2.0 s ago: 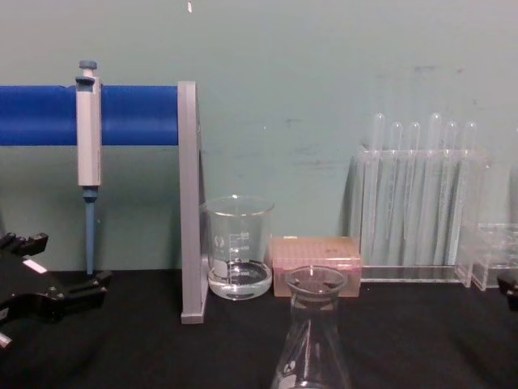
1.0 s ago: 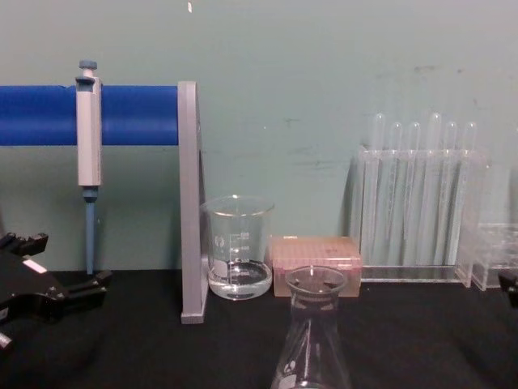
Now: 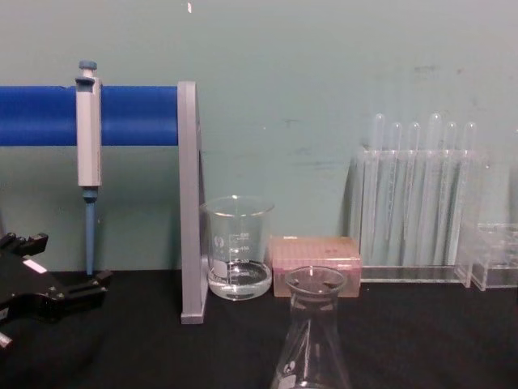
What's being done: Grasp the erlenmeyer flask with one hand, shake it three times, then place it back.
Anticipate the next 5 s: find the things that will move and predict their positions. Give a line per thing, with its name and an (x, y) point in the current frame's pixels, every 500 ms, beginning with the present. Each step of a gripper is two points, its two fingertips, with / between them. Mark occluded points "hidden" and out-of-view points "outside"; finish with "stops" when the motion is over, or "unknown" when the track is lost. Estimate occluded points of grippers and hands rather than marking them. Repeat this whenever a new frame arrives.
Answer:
robot's right gripper: outside (470, 322)/(511, 275) (406, 340)/(444, 286) (360, 336)/(396, 283) (326, 326)/(361, 277) (302, 318)/(337, 273) (286, 319)/(321, 275) (280, 321)/(314, 277) (281, 319)/(315, 275) (281, 320)/(315, 276) (283, 313)/(310, 279)

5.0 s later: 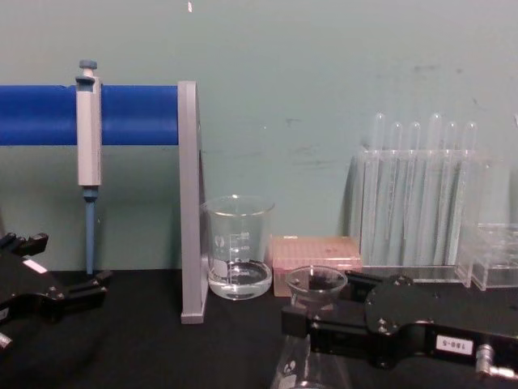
glass erlenmeyer flask: (312, 367) (313, 366) (313, 366) (319, 337) (347, 261) (374, 213) (392, 194) (306, 219) (253, 233) (319, 220) (452, 193)
robot's right gripper: (283, 313)/(310, 279) (289, 306)/(305, 286) (290, 306)/(305, 286) (294, 279)/(310, 261) (336, 186)/(355, 174) (382, 128)/(406, 119) (380, 126)/(405, 118) (292, 145)/(314, 133) (218, 158)/(240, 144) (283, 135)/(305, 124) (452, 123)/(475, 115)

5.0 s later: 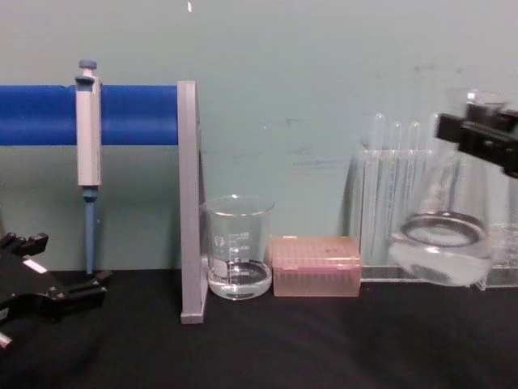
glass erlenmeyer flask: (452, 193) (485, 197) (372, 212) (284, 226) (271, 225) (385, 209) (484, 201) (429, 208) (342, 222) (272, 233) (267, 233)
robot's right gripper: (452, 123)/(475, 115) (481, 127)/(505, 120) (362, 139)/(384, 131) (246, 147)/(269, 137) (235, 145)/(258, 134) (373, 132)/(395, 123) (503, 127)/outside (456, 132)/(478, 124) (310, 143)/(332, 133) (252, 149)/(275, 138) (250, 147)/(272, 137)

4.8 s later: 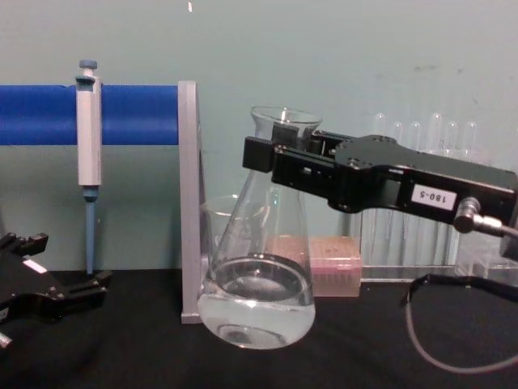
glass erlenmeyer flask: (266, 233) (267, 233) (298, 228) (329, 224) (333, 239) (334, 260) (331, 280) (328, 299) (325, 318) (324, 335) (324, 348)
robot's right gripper: (249, 147)/(272, 137) (250, 147)/(273, 137) (275, 143)/(297, 134) (316, 146)/(338, 137) (321, 162)/(341, 153) (319, 182)/(340, 172) (314, 205)/(334, 194) (308, 225)/(327, 213) (302, 246)/(321, 232) (300, 265)/(318, 249) (299, 280)/(316, 264)

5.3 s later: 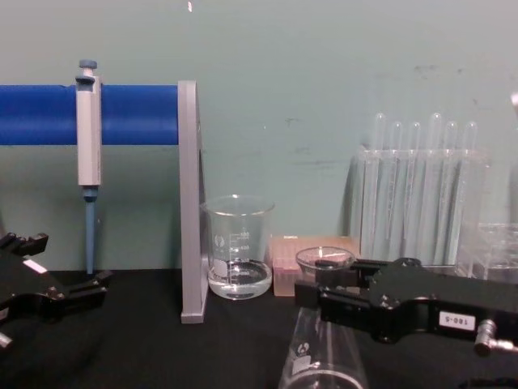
robot's right gripper: (299, 285)/(316, 268) (299, 293)/(316, 276) (300, 294)/(317, 278) (301, 295)/(318, 279) (301, 296)/(318, 280) (294, 306)/(324, 277) (291, 309)/(329, 272) (291, 308)/(329, 271) (293, 309)/(330, 272) (333, 324)/(367, 285) (404, 300)/(446, 269)

